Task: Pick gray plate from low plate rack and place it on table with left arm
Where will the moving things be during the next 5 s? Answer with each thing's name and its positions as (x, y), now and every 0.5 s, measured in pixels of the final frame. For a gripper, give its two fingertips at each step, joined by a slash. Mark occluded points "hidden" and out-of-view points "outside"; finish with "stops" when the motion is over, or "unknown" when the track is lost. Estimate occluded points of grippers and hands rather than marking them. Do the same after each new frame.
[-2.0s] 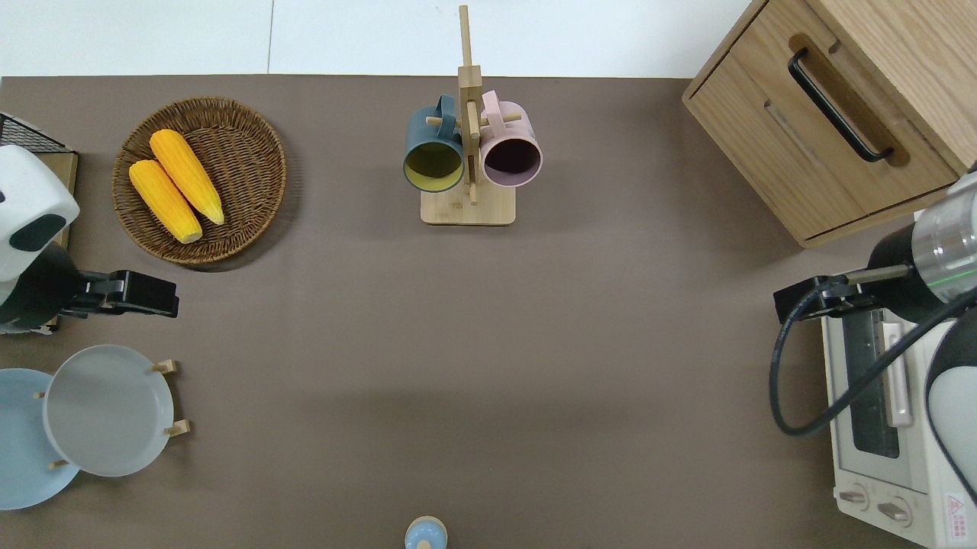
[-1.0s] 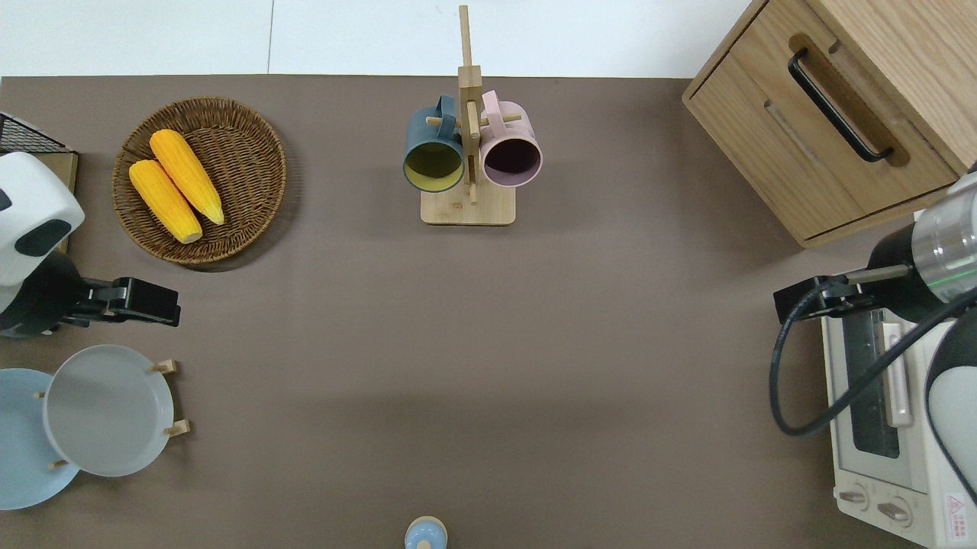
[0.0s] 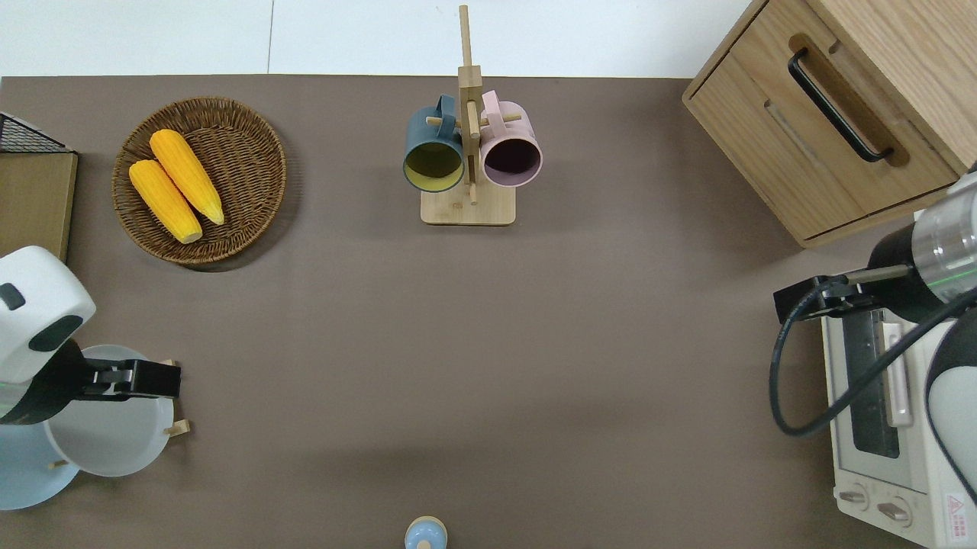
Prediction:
gray plate: (108, 410) (108, 410) (108, 410) (108, 410) (108, 410) (108, 410) (110, 410) (106, 409) (84, 411) (81, 409) (152, 397)
robot's left gripper: (174, 387)/(88, 391) (149, 399)/(67, 410) (89, 395)/(2, 410) (79, 395)/outside (89, 401)/(10, 417) (100, 408)/(28, 421) (72, 413)/(58, 416) (69, 412)/(58, 414) (37, 414)/(25, 417) (15, 415)/(2, 418) (112, 393)/(102, 395)

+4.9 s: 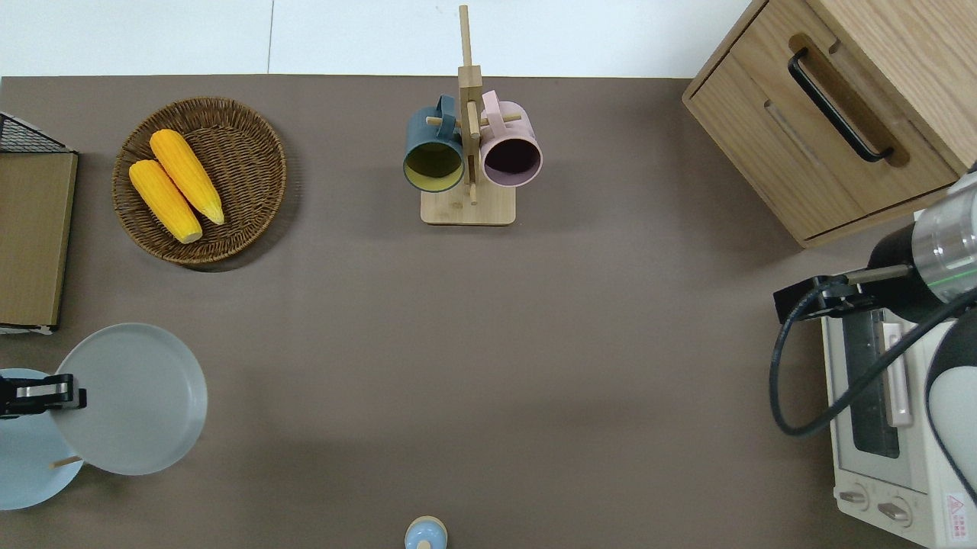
gray plate: (130, 398) (214, 394) (270, 397) (283, 405) (293, 407) (297, 406) (301, 404) stops
robot's left gripper: (80, 401)/(68, 403) (184, 381)/(177, 382) (233, 388)/(228, 388) (248, 396)/(243, 395) (258, 397)/(254, 397) (266, 396)/(257, 395) (270, 395)/(244, 393) (267, 391)/(238, 389) (243, 376)/(199, 376) (192, 359)/(131, 360) (167, 333)/(94, 338)

